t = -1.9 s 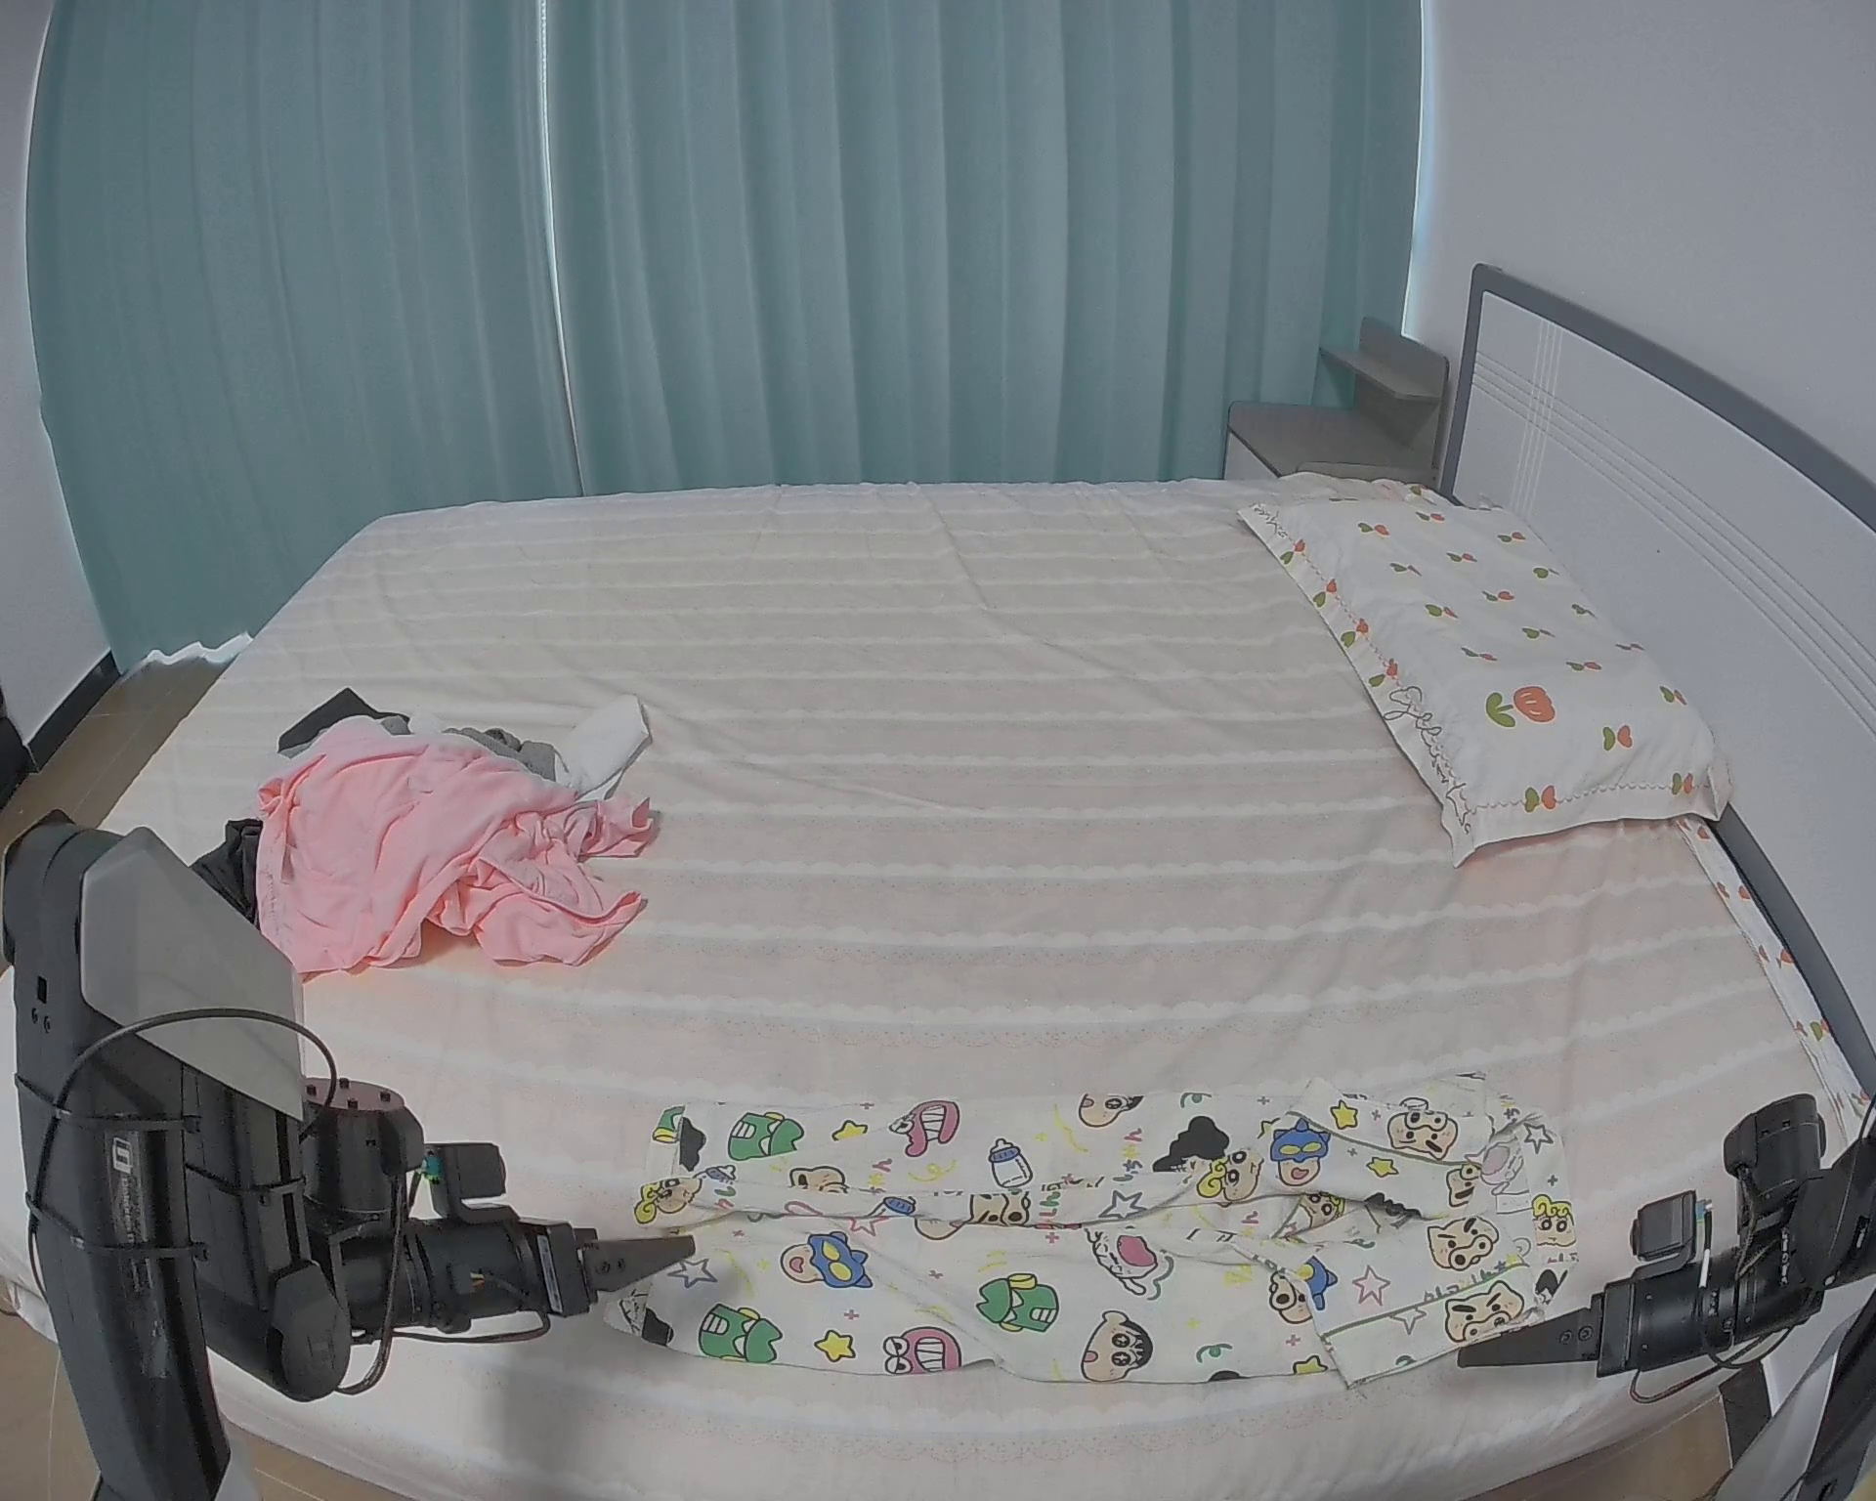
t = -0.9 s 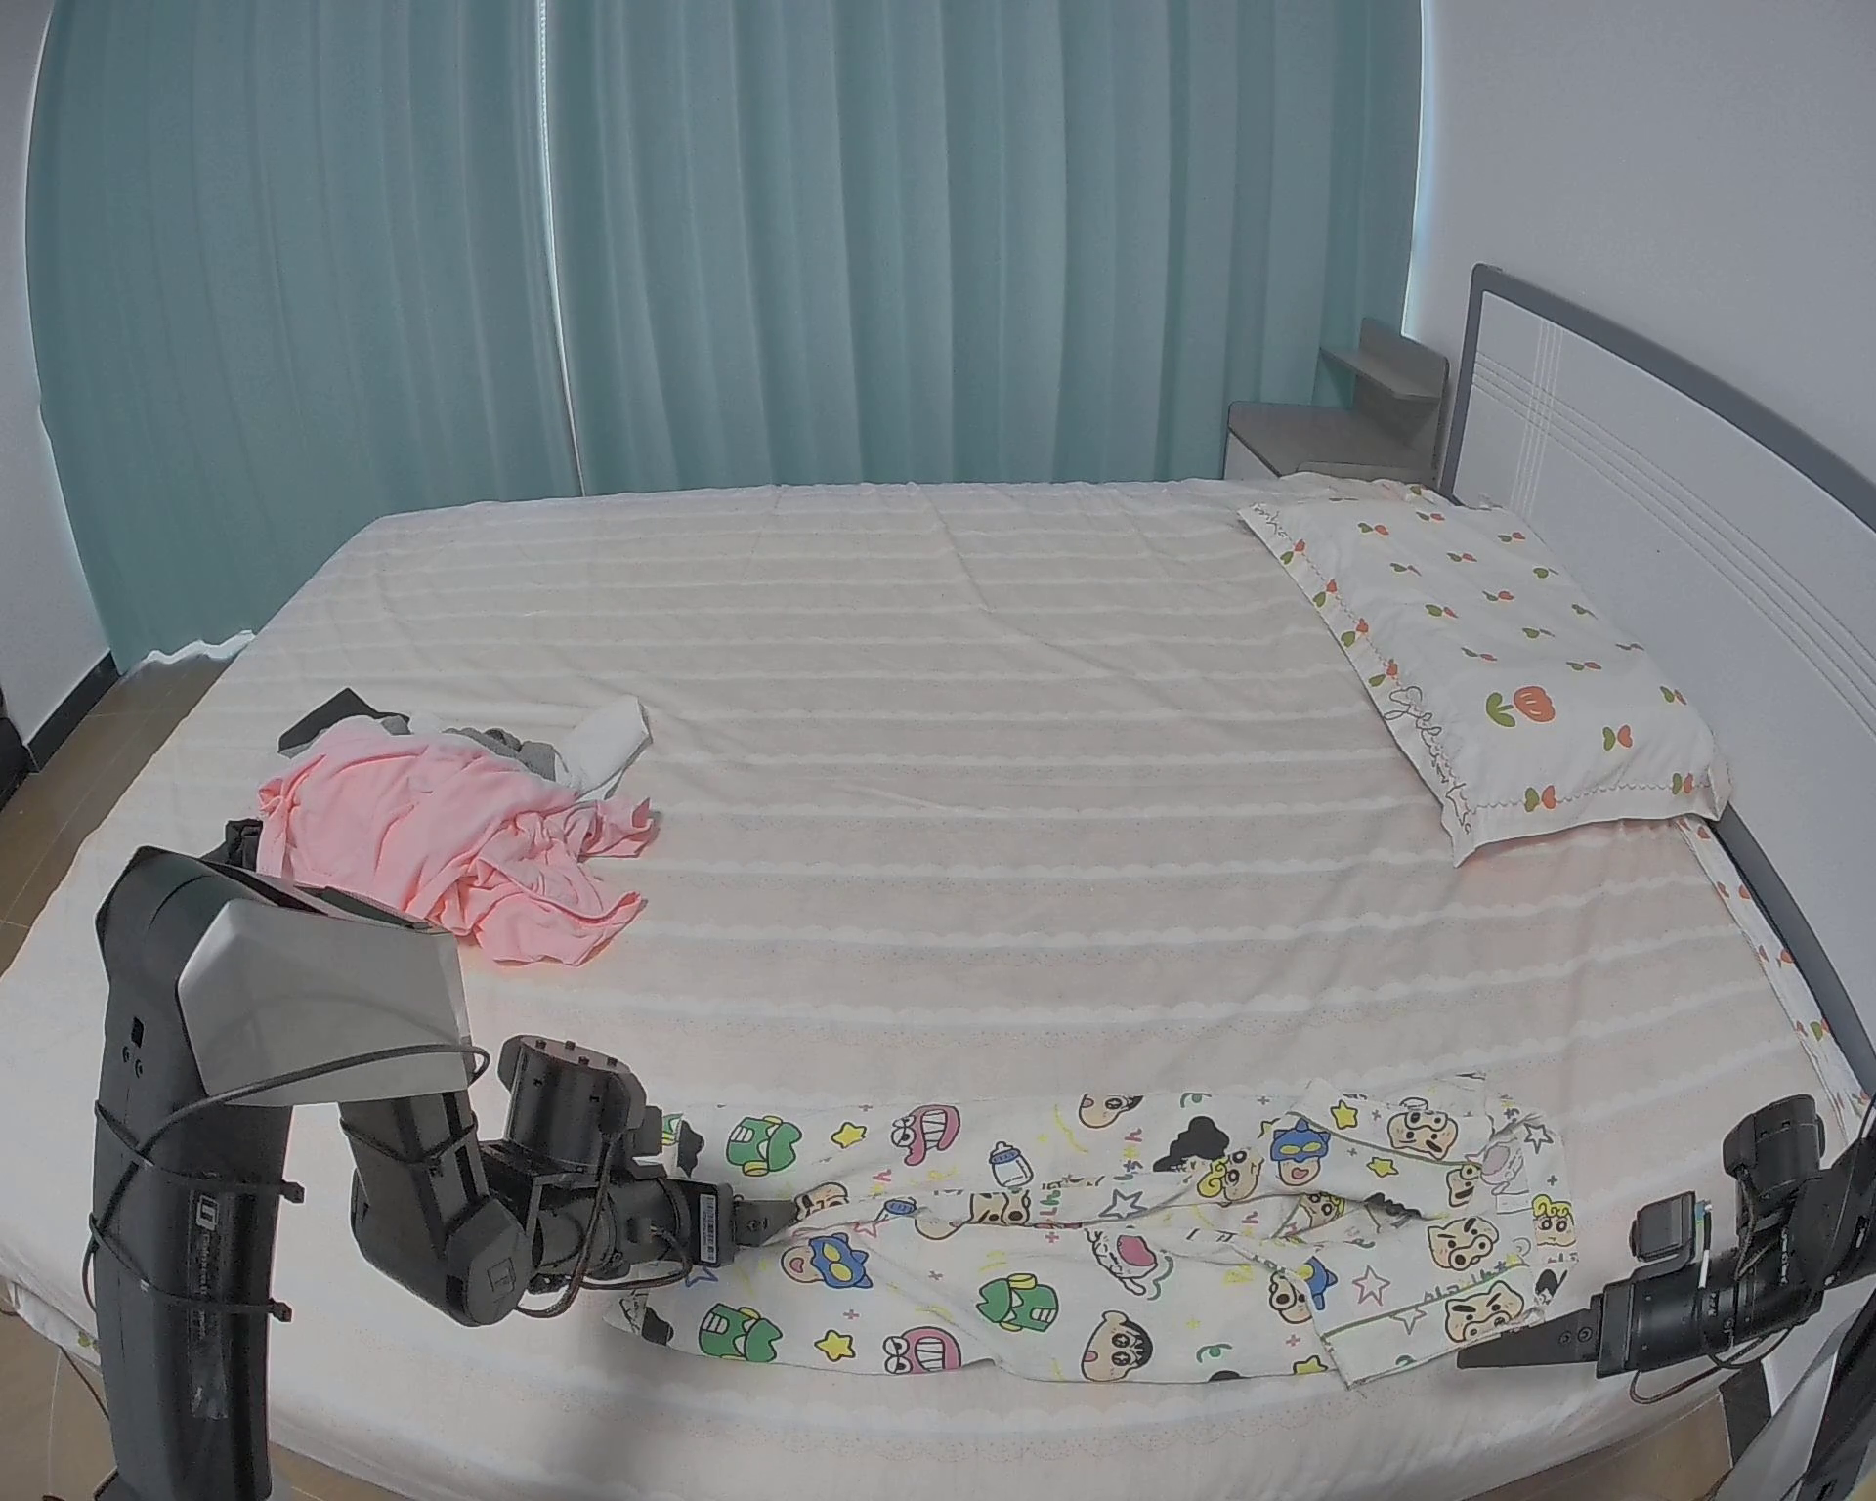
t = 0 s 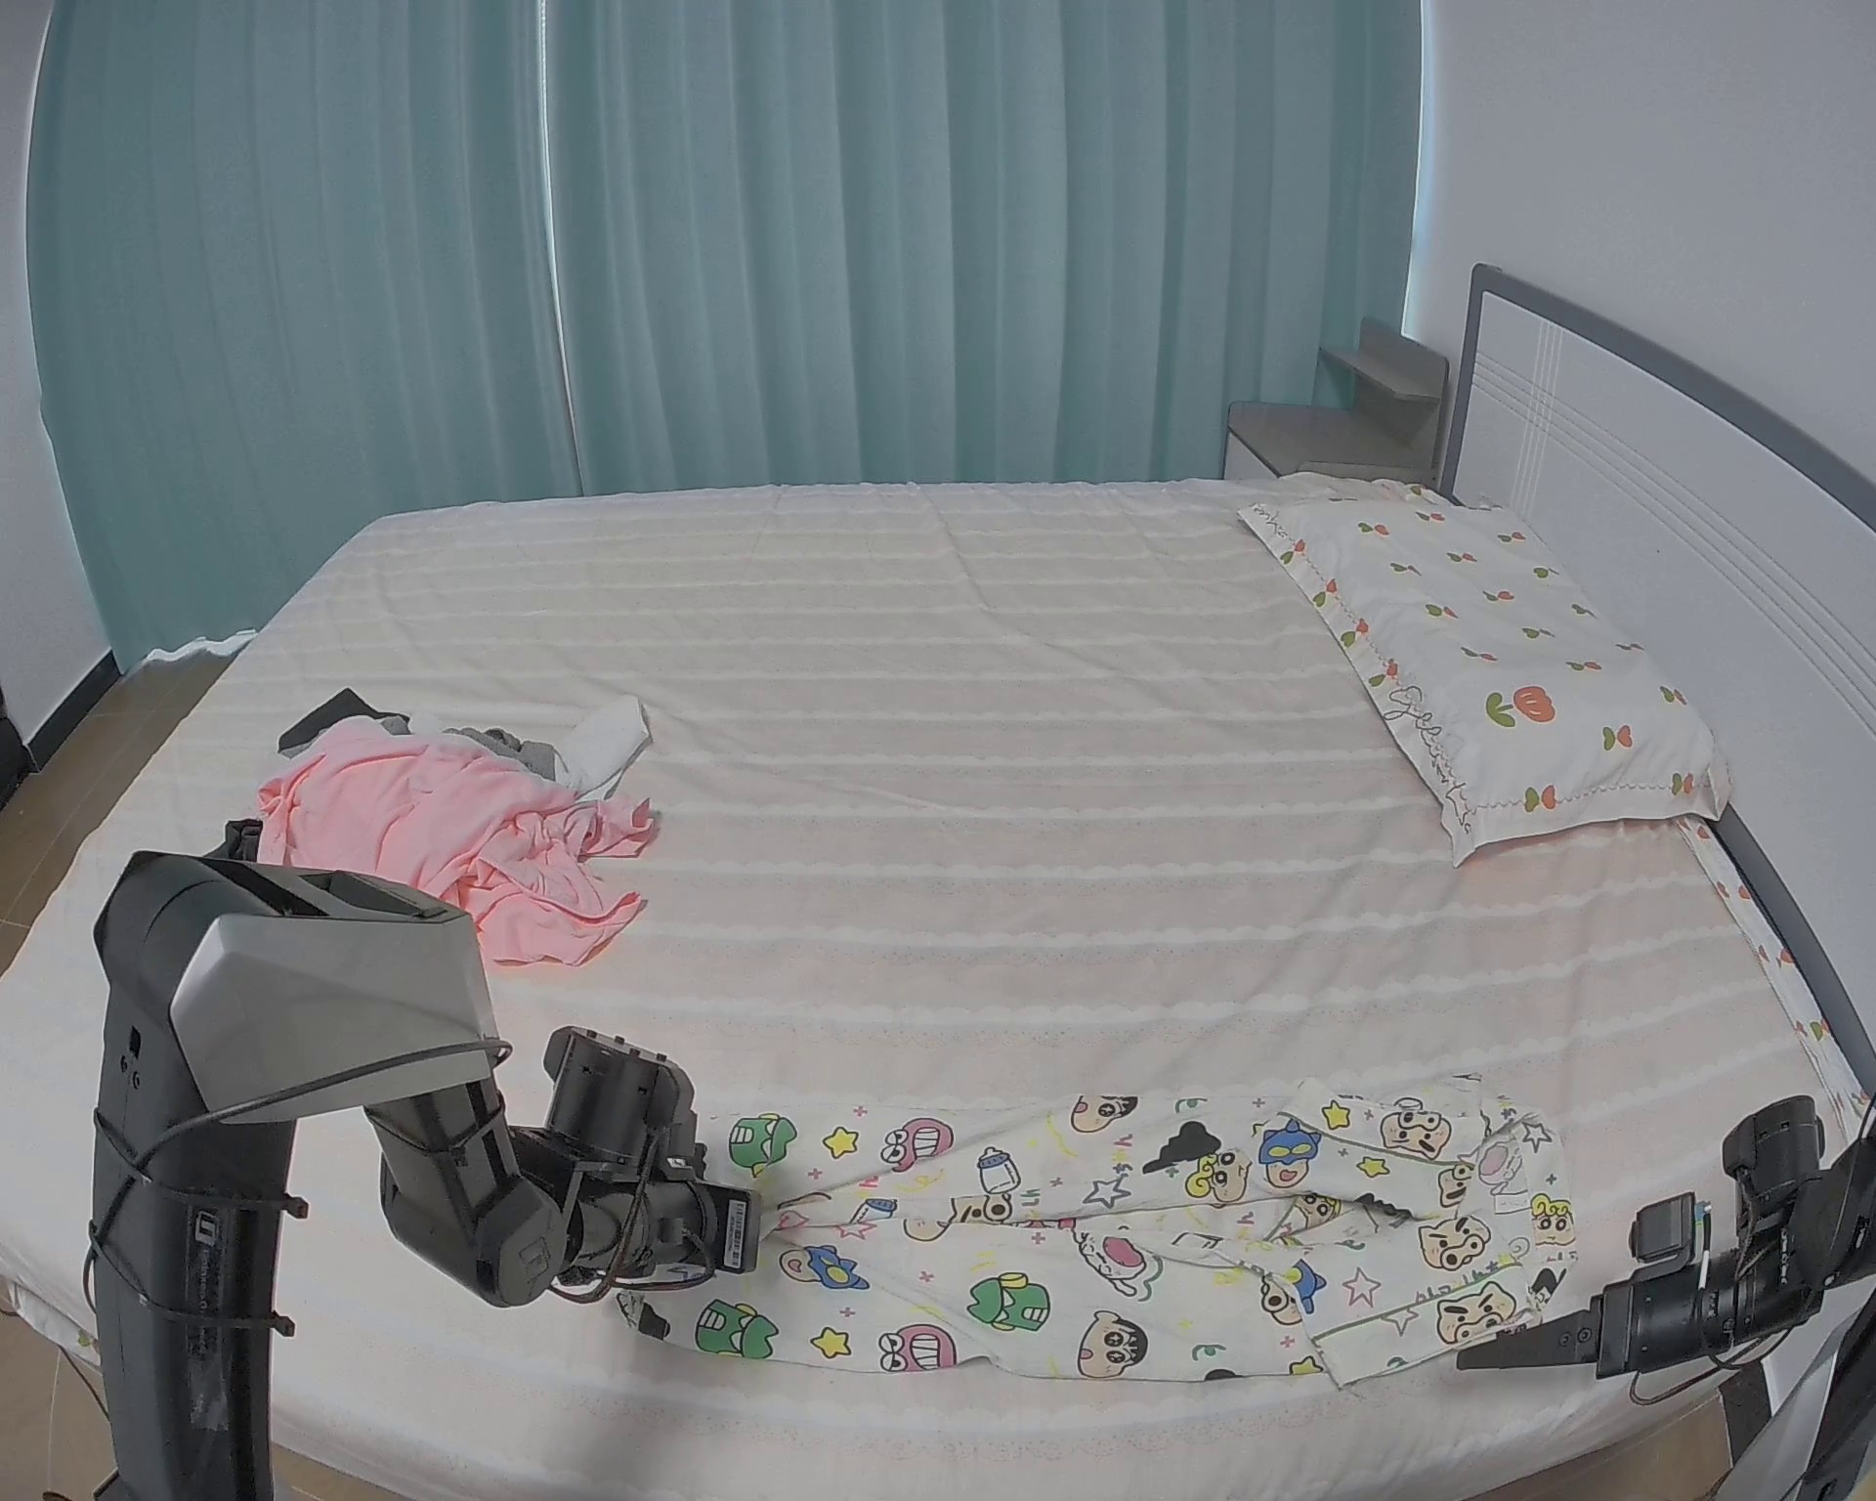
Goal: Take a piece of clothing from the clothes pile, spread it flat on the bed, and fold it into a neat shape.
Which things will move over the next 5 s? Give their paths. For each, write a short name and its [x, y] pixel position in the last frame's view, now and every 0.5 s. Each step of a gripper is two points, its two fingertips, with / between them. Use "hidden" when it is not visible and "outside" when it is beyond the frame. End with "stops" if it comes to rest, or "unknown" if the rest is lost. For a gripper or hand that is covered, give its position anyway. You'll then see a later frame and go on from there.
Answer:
white cartoon-print shirt: [1093, 1231] [1045, 1226] [920, 1209] [713, 1184] [633, 1173] [694, 1186] [762, 1192] [830, 1199] [847, 1211] [852, 1205] [862, 1169]
robot's left gripper: [727, 1205]/[734, 1207] [658, 1159]/[666, 1160] [504, 1095]/[511, 1095] [288, 1037]/[294, 1037] [265, 1012]/[272, 1012] [527, 1014]/[536, 1014] [831, 1046]/[841, 1046] [915, 1072]/[955, 1070] [847, 1071]/[1015, 1049] [744, 1108]/[906, 1045] [749, 1111]/[879, 1022]
robot's right gripper: [1461, 1359]/[1503, 1360] [1461, 1359]/[1503, 1360] [1461, 1359]/[1503, 1360] [1461, 1361]/[1502, 1362] [1461, 1361]/[1502, 1362] [1461, 1361]/[1502, 1362] [1460, 1361]/[1502, 1361] [1460, 1361]/[1501, 1361] [1460, 1361]/[1501, 1362] [1469, 1344]/[1512, 1340] [1408, 1179]/[1466, 1184]

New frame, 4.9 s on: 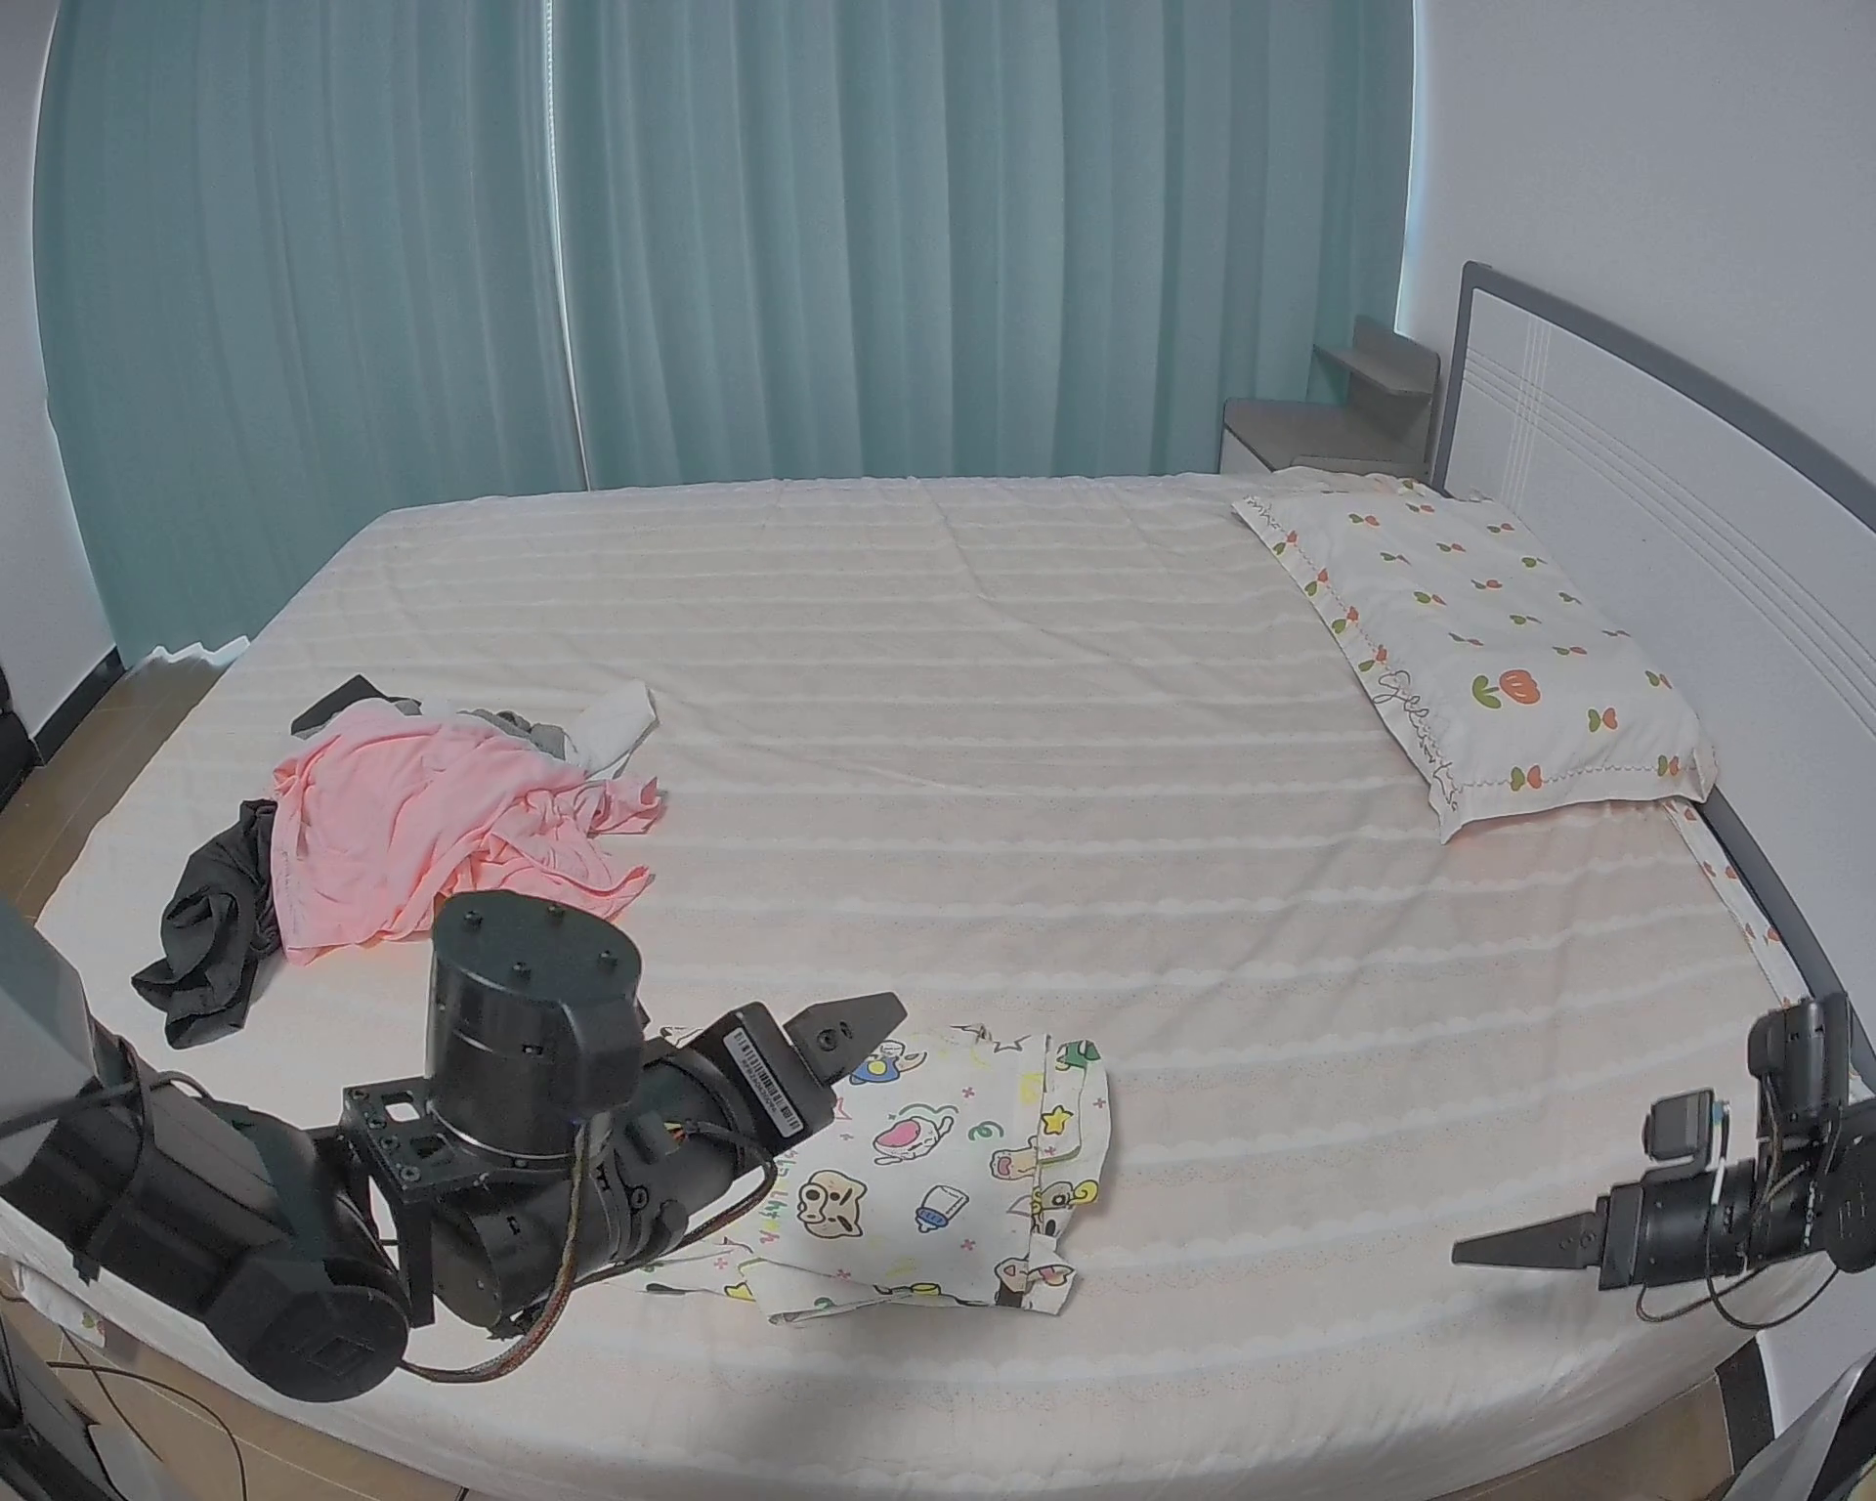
white cartoon-print shirt: [862, 1170] [865, 1164] [977, 1161] [1012, 1169] [1027, 1180] stops
robot's left gripper: [748, 1103]/[884, 1013] [713, 1121]/[824, 1031] [707, 1161]/[814, 1076] [738, 1201]/[830, 1107] [740, 1207]/[832, 1115] [740, 1209]/[831, 1116] [739, 1213]/[831, 1121] stops
robot's right gripper: [1446, 1231]/[1498, 1234] [1276, 1119]/[1354, 1113] [1217, 1241]/[1312, 1220] [1175, 1252]/[1271, 1227] [1139, 1269]/[1236, 1239] [1151, 1270]/[1214, 1250] [1215, 1266]/[1221, 1265] [1250, 1263]/[1255, 1261] [1219, 1247]/[1318, 1219] [1166, 1004]/[1257, 1013] [1166, 1037]/[1248, 1059]

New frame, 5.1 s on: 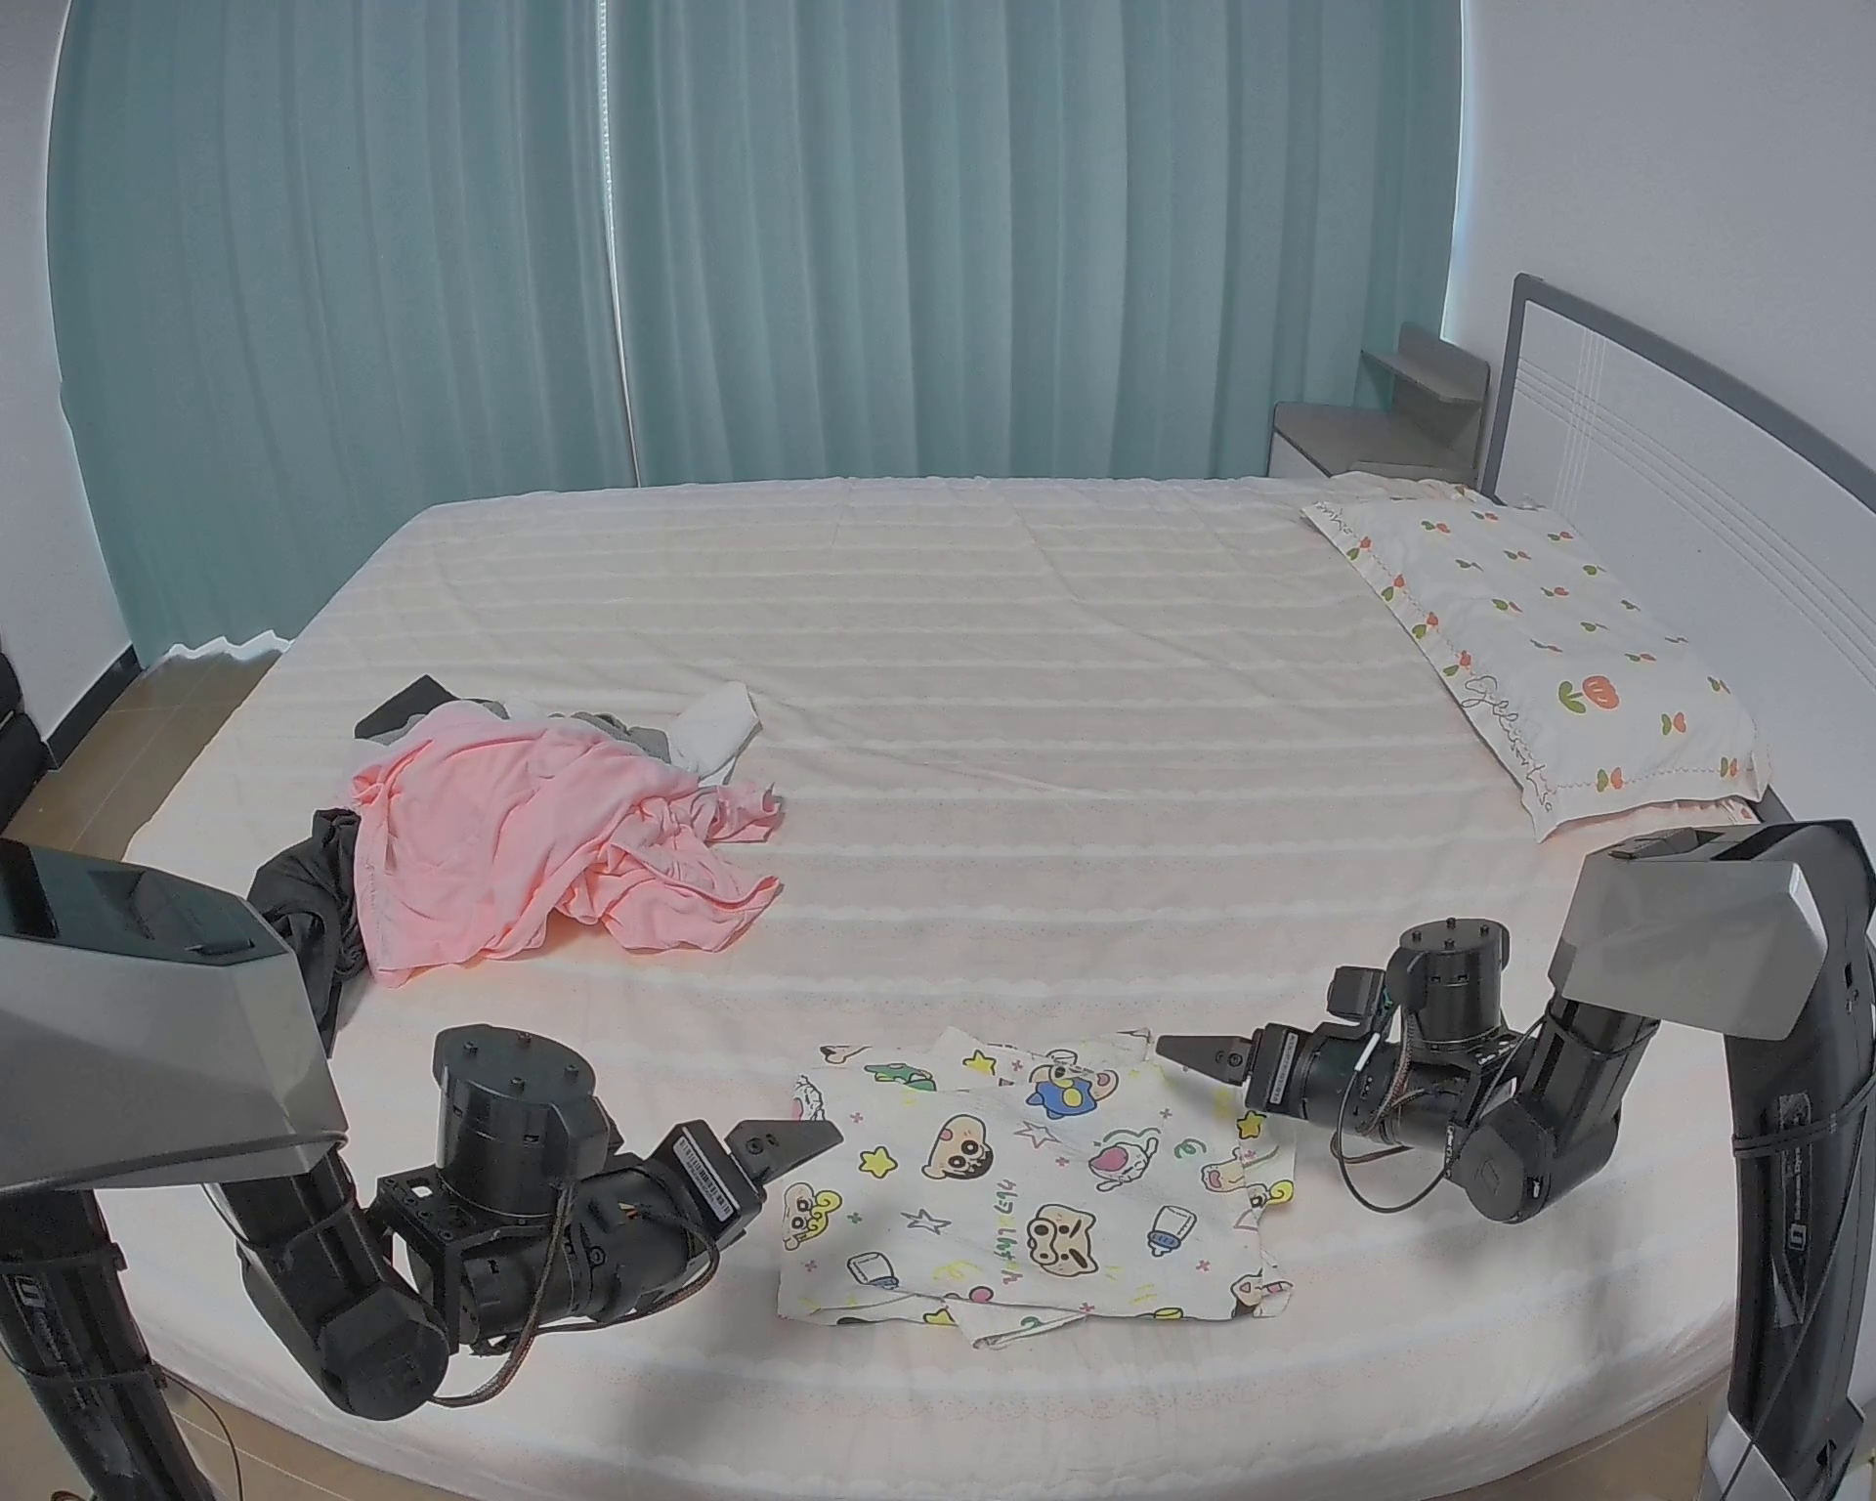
robot's left gripper: [737, 1225]/[829, 1135] [739, 1226]/[831, 1136] [740, 1224]/[832, 1134] [740, 1225]/[832, 1136] [739, 1226]/[831, 1137] [738, 1227]/[830, 1137] [738, 1226]/[831, 1137] [738, 1226]/[831, 1137] [731, 1216]/[824, 1127] [734, 1163]/[850, 1108] [771, 1161]/[893, 1135]
robot's right gripper: [1166, 1043]/[1248, 1064] [1157, 1058]/[1240, 1074] [1131, 1076]/[1214, 1091] [1180, 1078]/[1186, 1080] [1226, 1040]/[1230, 1041] [1247, 1013]/[1250, 1014] [1260, 1003]/[1263, 1005] [1267, 1000]/[1270, 1001] [1244, 1012]/[1302, 1035] [1239, 1081]/[1324, 1109] [1185, 1147]/[1279, 1156]

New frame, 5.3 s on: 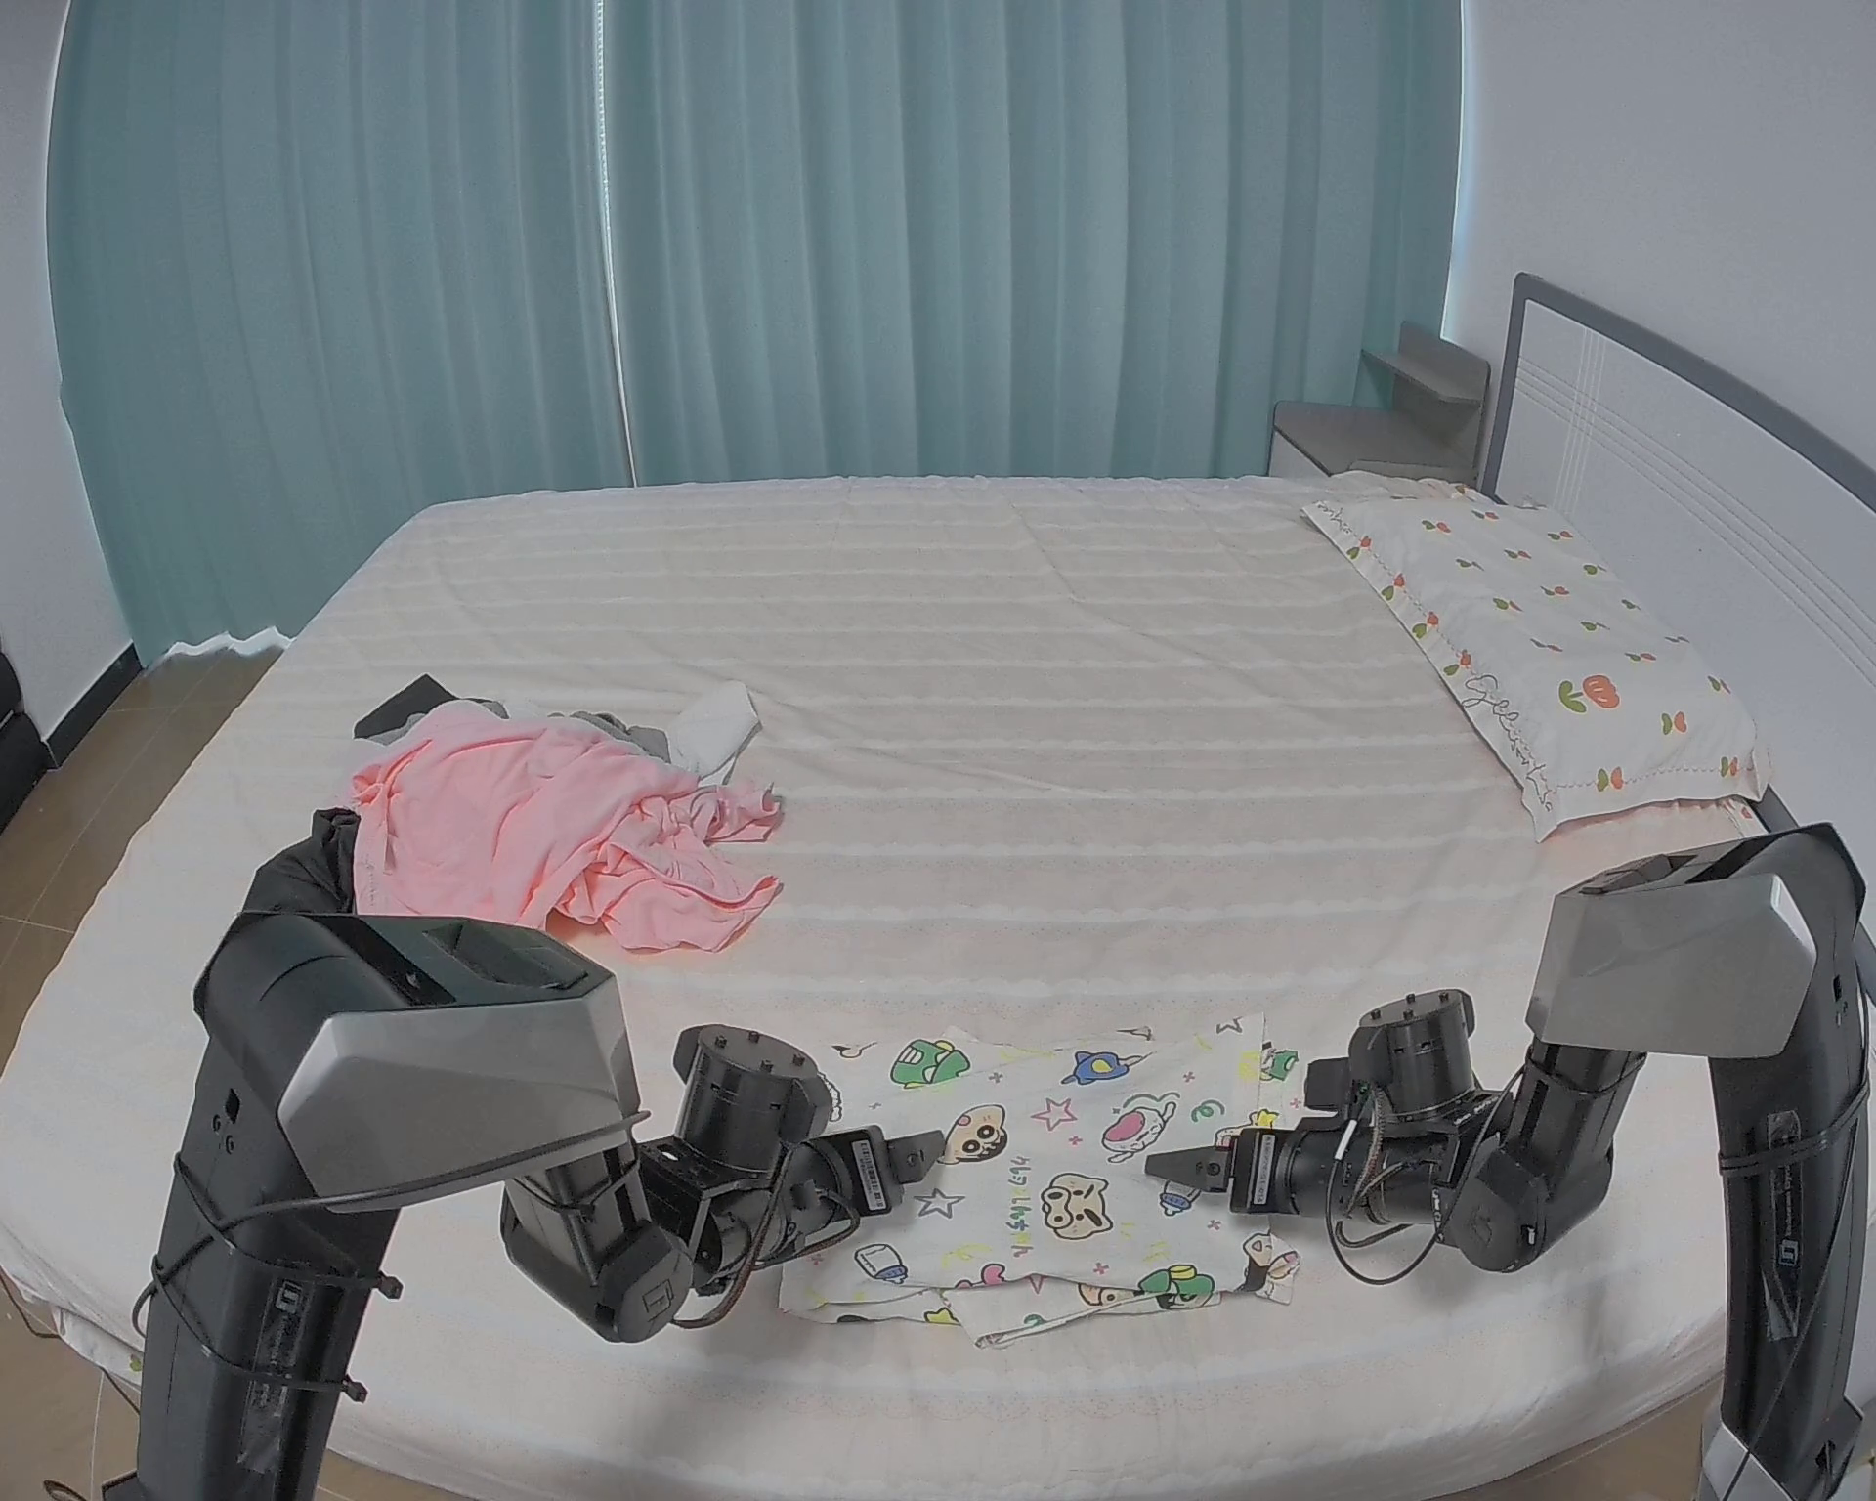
white cartoon-print shirt: [1046, 1176] [1041, 1179] [1042, 1167] [1044, 1156] [1052, 1154] [1072, 1155] [1081, 1157] [1066, 1171] [1061, 1183] stops
robot's left gripper: [814, 1161]/[937, 1140] [896, 1168]/[906, 1166] [894, 1144]/[904, 1142] [898, 1121]/[908, 1118] [925, 1118]/[935, 1115] [948, 1109]/[959, 1106] [949, 1110]/[959, 1107] [917, 1122]/[927, 1119] [804, 1179]/[932, 1154] [777, 1215]/[910, 1208] [752, 1129]/[867, 1071]
robot's right gripper: [1147, 1163]/[1246, 1168] [1177, 1153]/[1184, 1154] [1188, 1134]/[1194, 1135] [1190, 1119]/[1196, 1120] [1203, 1114]/[1209, 1115] [1220, 1116]/[1226, 1117] [1236, 1113]/[1242, 1114] [1224, 1124]/[1239, 1127] [1188, 1156]/[1288, 1157] [1219, 1224]/[1326, 1201] [1222, 1055]/[1326, 1065]

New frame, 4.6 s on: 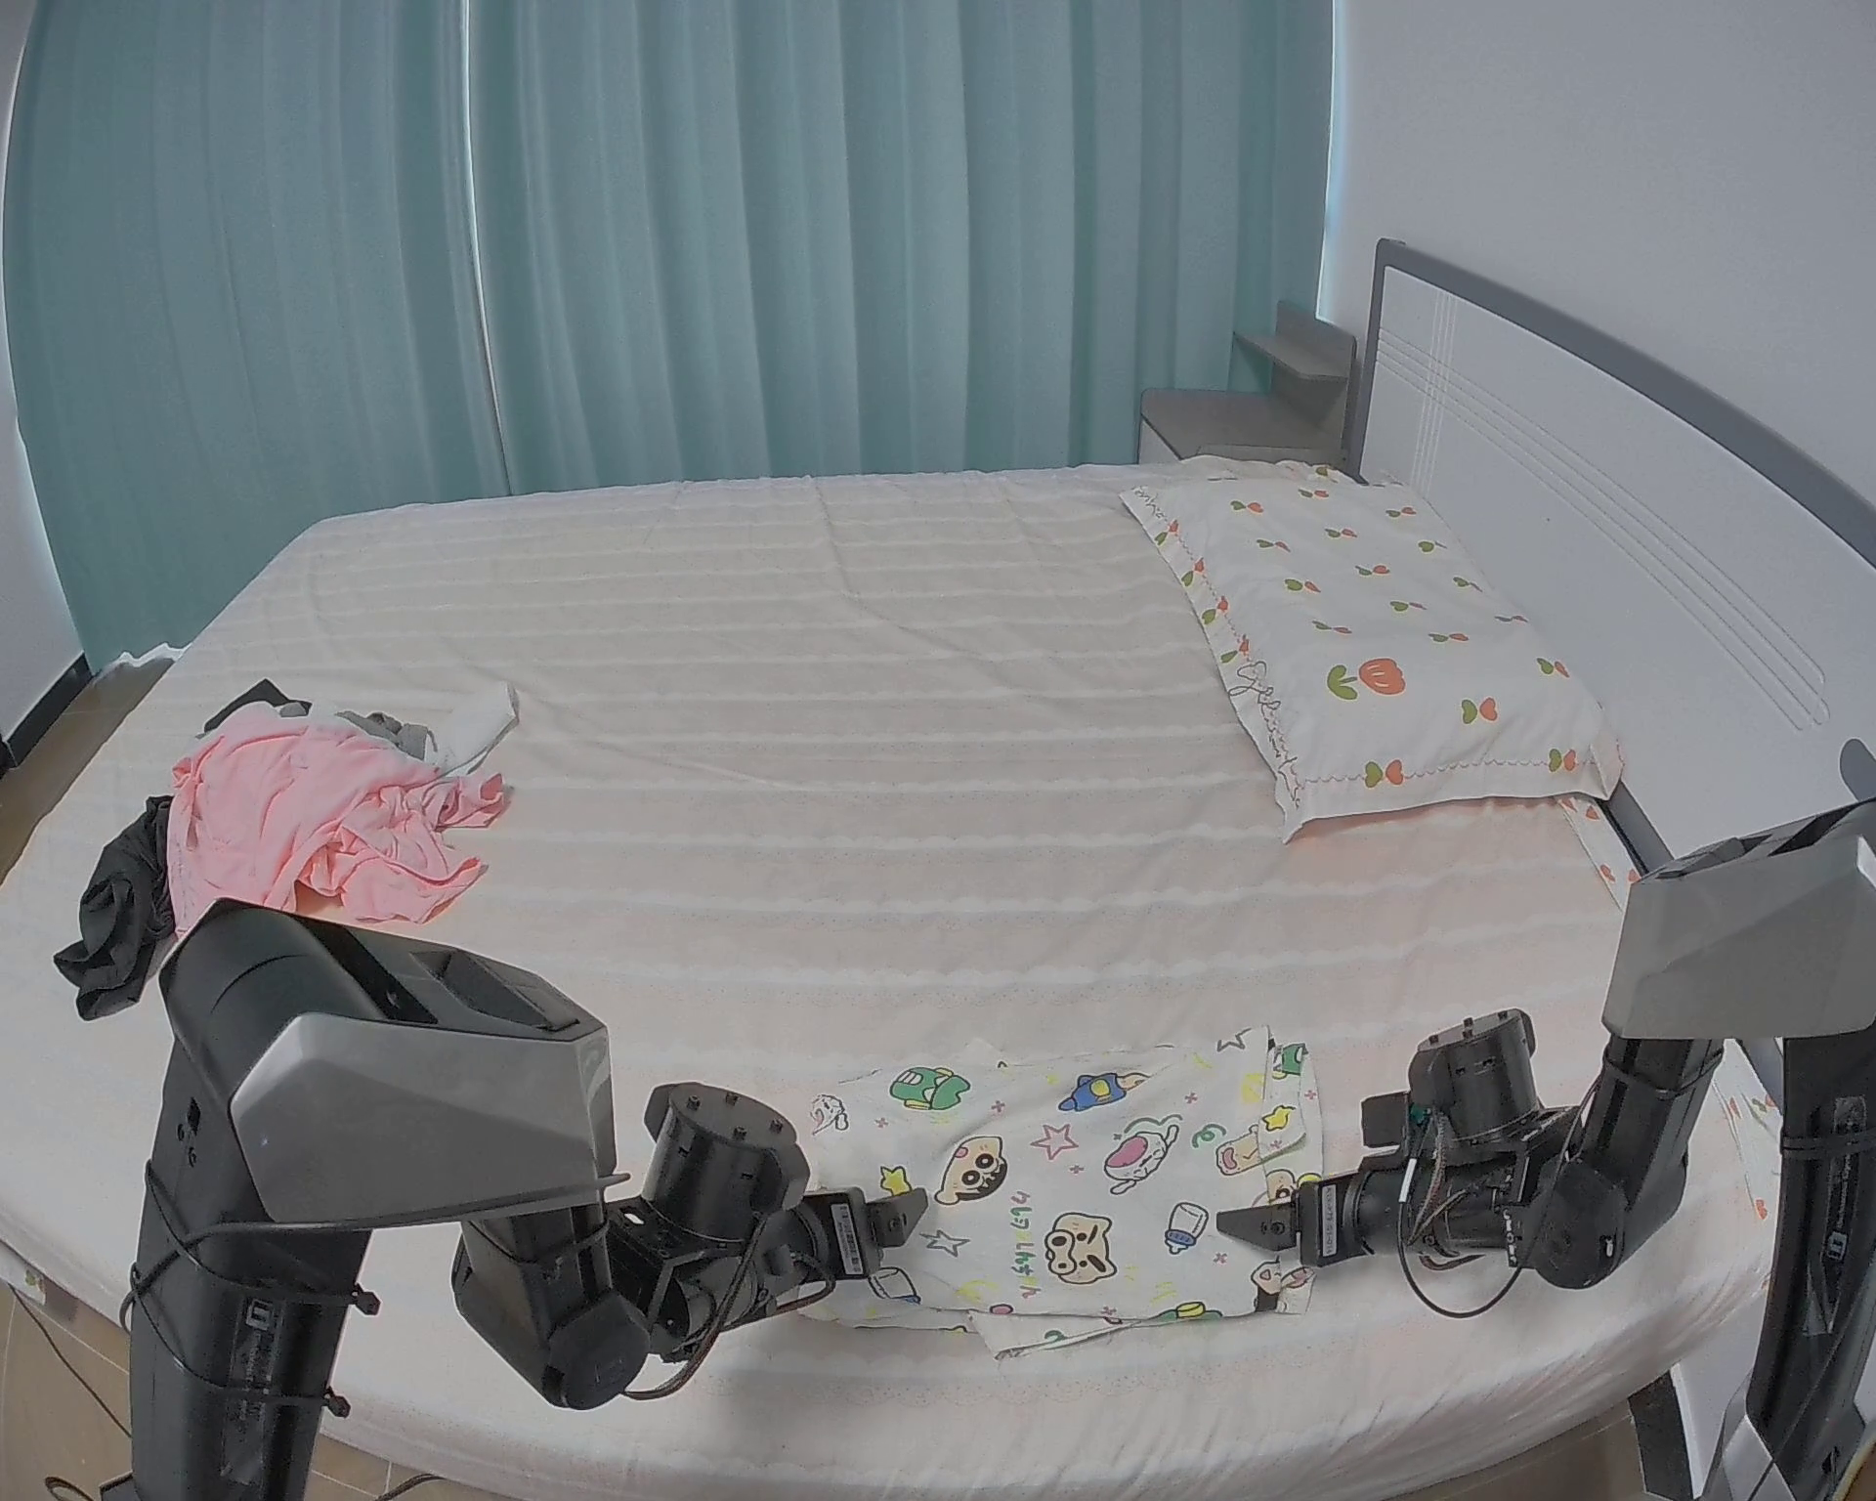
robot's left gripper: [781, 1198]/[912, 1183] [732, 1120]/[840, 1052] [720, 1127]/[810, 1049] [790, 1115]/[888, 1047] [807, 1113]/[905, 1046] [805, 1140]/[907, 1075] [833, 1116]/[886, 1086] [837, 1063]/[843, 1061] [817, 1102]/[839, 1097] [768, 1046]/[892, 1011] [825, 1069]/[958, 1046]
robot's right gripper: [1230, 1209]/[1337, 1186] [1188, 1027]/[1290, 1048] [1146, 1033]/[1243, 1067] [1207, 979]/[1294, 1027] [1215, 975]/[1301, 1024] [1216, 973]/[1302, 1022] [1215, 977]/[1301, 1025] [1211, 986]/[1298, 1033] [1201, 1003]/[1290, 1048] [1197, 1016]/[1288, 1058] [1200, 1023]/[1292, 1061]

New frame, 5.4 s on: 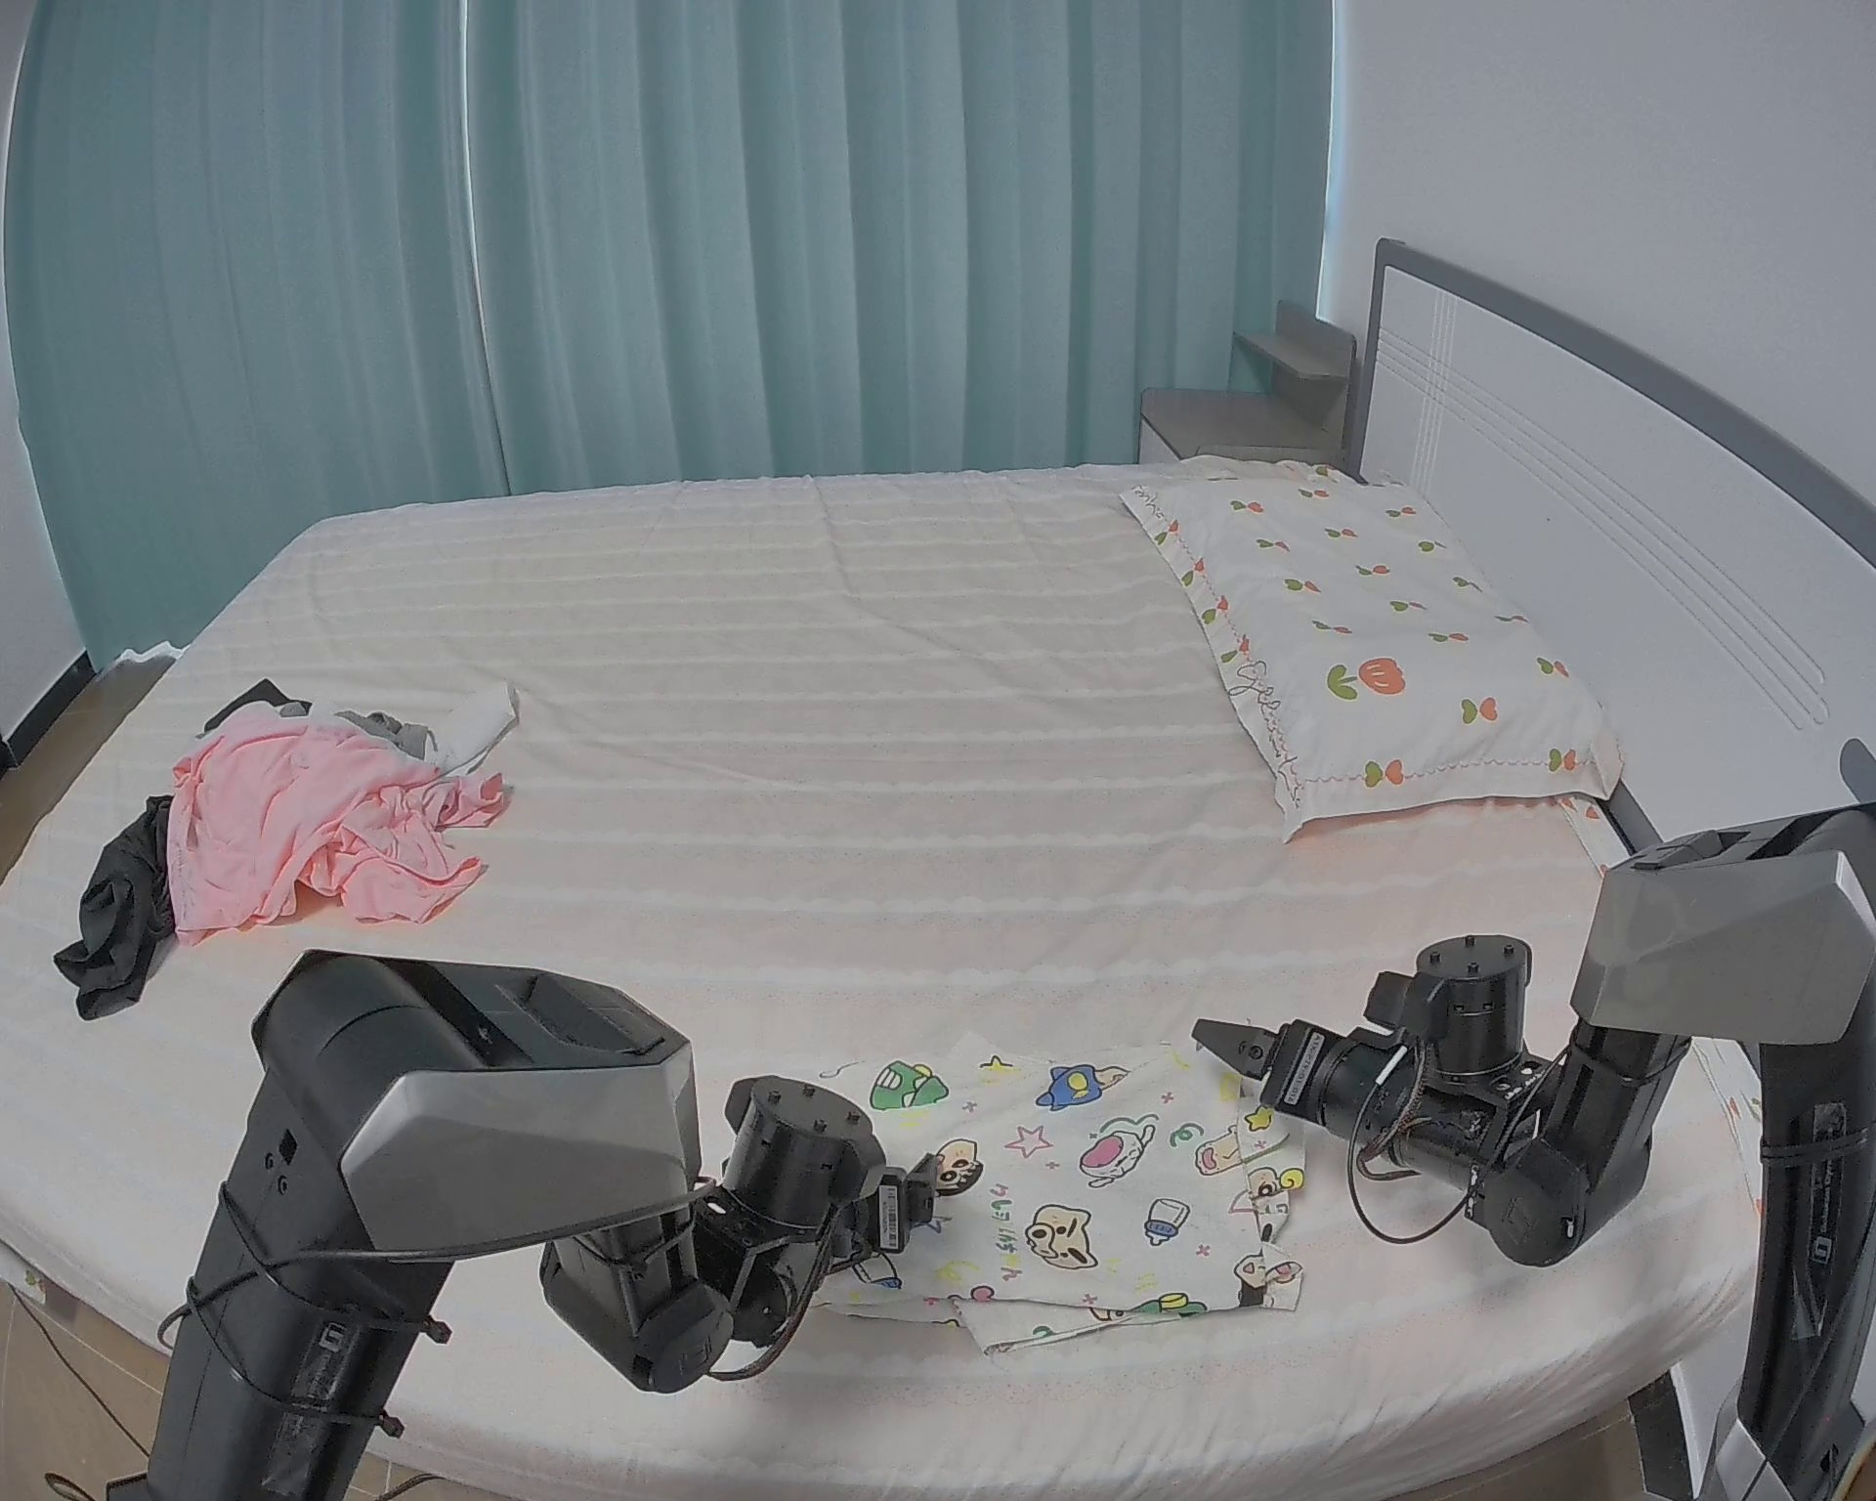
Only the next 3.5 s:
robot's left gripper: [781, 1154]/[918, 1165] [787, 1110]/[929, 1115] [667, 966]/[821, 938] [397, 870]/[555, 826] [138, 939]/[278, 945] [1, 1085]/[126, 1113] outside/[89, 1178] [0, 1215]/[124, 1242]
robot's right gripper: [1203, 1028]/[1297, 1063] [1200, 1091]/[1307, 1092] [1280, 983]/[1392, 989] [1523, 947]/[1621, 956] [1694, 1172]/[1776, 1131] [1738, 1281]/[1836, 1204] [1763, 1274]/outside [1787, 1244]/outside

